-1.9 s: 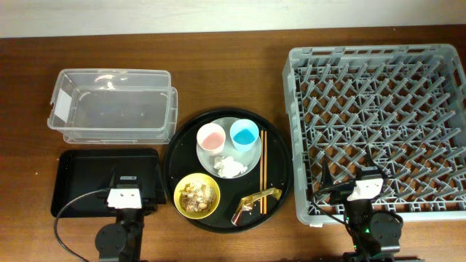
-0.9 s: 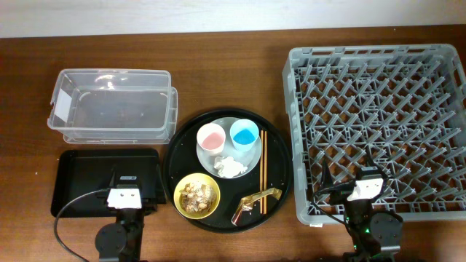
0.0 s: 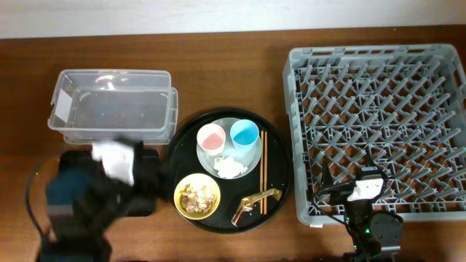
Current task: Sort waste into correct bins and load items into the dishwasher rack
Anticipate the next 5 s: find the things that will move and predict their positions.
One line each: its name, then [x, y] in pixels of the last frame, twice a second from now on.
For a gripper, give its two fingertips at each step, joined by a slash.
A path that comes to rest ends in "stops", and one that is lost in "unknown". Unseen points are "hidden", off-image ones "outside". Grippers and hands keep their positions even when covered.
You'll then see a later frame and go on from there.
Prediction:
crumpled white napkin: [229, 167] [229, 167] [229, 167] hidden hidden hidden hidden [96, 90] [119, 116] stops
robot's left gripper: [137, 141]/[178, 156] [177, 143]/[188, 143] [219, 166]/[236, 170] [220, 162]/[239, 167] [227, 165]/[231, 166] [93, 174]/[93, 174] [83, 153]/[83, 153] [99, 85]/[105, 80] [149, 98]/[170, 91] [238, 186]/[255, 195] [245, 197]/[260, 208]

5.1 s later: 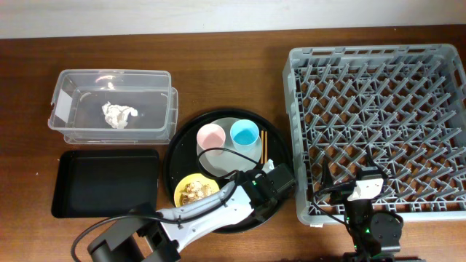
gold foil wrapper: hidden hidden [230, 169] [158, 112] [151, 109] stops
yellow bowl: [197, 196] [197, 196] [197, 196] [197, 196] [197, 196] [197, 196] hidden [101, 164] stops
food scraps: [197, 197] [197, 197] [197, 197] [197, 197] hidden hidden hidden [102, 170] [101, 178] [100, 186] [100, 186]
robot's left gripper: [245, 194]/[260, 205] [252, 195]/[253, 196] [193, 115]/[193, 115] [122, 89]/[145, 81] [215, 185]/[226, 187] [215, 199]/[224, 201] [221, 191]/[221, 191] [107, 147]/[107, 147] [108, 142]/[108, 142] [94, 156]/[94, 156] [95, 157]/[95, 157]

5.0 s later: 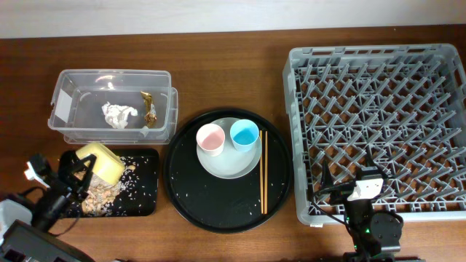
yellow bowl: [100, 163] [171, 171] [197, 185] [197, 191] stops
wooden chopstick: [265, 172] [265, 172] [265, 172] [265, 172] [265, 172] [265, 172] [266, 170] [275, 151] [287, 141] [301, 135] [307, 135]
robot's left gripper: [95, 157]/[95, 157] [210, 156]/[210, 156] [212, 193]/[216, 194] [215, 130]/[237, 132] [154, 117]/[179, 105] [145, 122]/[178, 107] stops
robot's right gripper: [325, 160]/[364, 156] [325, 160]/[364, 156] [325, 160]/[364, 156] [325, 162]/[364, 157] [297, 157]/[308, 154] [264, 165]/[266, 165] [265, 177]/[269, 177] [268, 178]/[268, 178] [327, 122]/[327, 122] [306, 129]/[314, 128] [263, 154]/[277, 155]

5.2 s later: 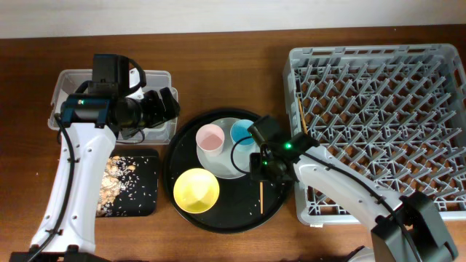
wooden chopstick: [261, 172] [262, 172] [262, 172] [262, 172] [265, 170] [315, 134] [317, 135] [309, 141] stops
pink cup: [210, 139] [210, 139] [210, 139] [210, 139] [209, 139] [208, 139] [208, 139] [208, 139] [208, 139] [208, 133] [209, 123]
robot's left gripper: [145, 122]/[178, 107] [145, 122]/[178, 107] [145, 122]/[178, 107] [145, 122]/[178, 107] [145, 122]/[178, 107] [145, 122]/[178, 107] [145, 122]/[178, 107] [145, 122]/[178, 107] [145, 122]/[178, 107] [184, 140]/[205, 135] [188, 145]/[203, 141]
robot's right gripper: [259, 173]/[262, 173] [259, 171]/[266, 171] [263, 172]/[263, 172] [260, 165]/[268, 165] [263, 169]/[263, 169] [311, 128]/[311, 128] [313, 122]/[313, 122] [310, 120]/[323, 119] [303, 140]/[315, 140] stops

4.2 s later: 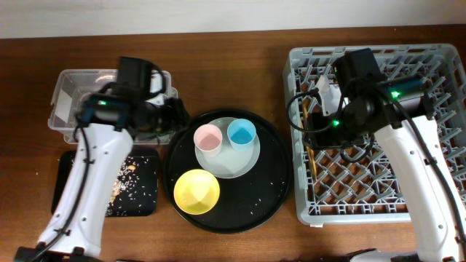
pink cup: [208, 139] [208, 129] [209, 120] [209, 110] [244, 116] [266, 112] [270, 95] [314, 73] [325, 83] [329, 86] [329, 86]
robot's left gripper: [163, 125]/[186, 117] [187, 143]/[205, 139] [193, 142]/[199, 140] [192, 114]/[192, 114] [249, 105]/[249, 105] [255, 106]/[255, 106] [249, 113]/[249, 113] [197, 104]/[210, 106] [189, 110]/[209, 111] [195, 108]/[216, 110] [197, 107]/[217, 109]
robot's right gripper: [304, 141]/[317, 141] [304, 141]/[317, 141] [304, 141]/[317, 140] [288, 138]/[321, 132] [276, 148]/[275, 120] [271, 138]/[269, 118] [268, 128]/[266, 110] [331, 74]/[350, 75] [325, 81]/[343, 82] [342, 74]/[342, 74] [334, 79]/[334, 79]

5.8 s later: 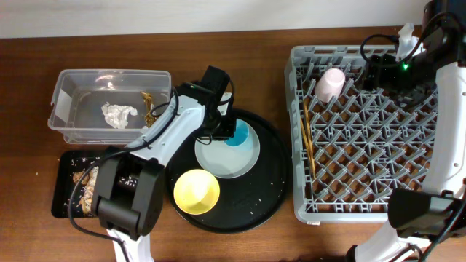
yellow bowl: [197, 191] [197, 191] [197, 191] [197, 191] [197, 191] [197, 191] [197, 191] [197, 191] [197, 191] [232, 174] [264, 159]
blue cup: [236, 134] [236, 86] [245, 95] [250, 95] [266, 84] [286, 71] [343, 109] [333, 120] stops
robot's left gripper: [228, 137]/[228, 137] [222, 82]/[222, 82] [240, 93]/[240, 93] [243, 90]/[243, 90] [241, 89]/[241, 89] [221, 106]/[231, 108] [205, 111]/[217, 114] [200, 110]/[213, 112] [23, 140]/[52, 110] stops
robot's right gripper: [357, 86]/[387, 96] [256, 110]/[265, 94] [249, 109]/[247, 91] [256, 104]/[254, 90] [253, 108]/[253, 95] [287, 85]/[292, 77] [339, 112]/[356, 116] [312, 113]/[339, 116] [174, 215]/[184, 198] [192, 207]/[192, 206] [312, 145]/[312, 145]

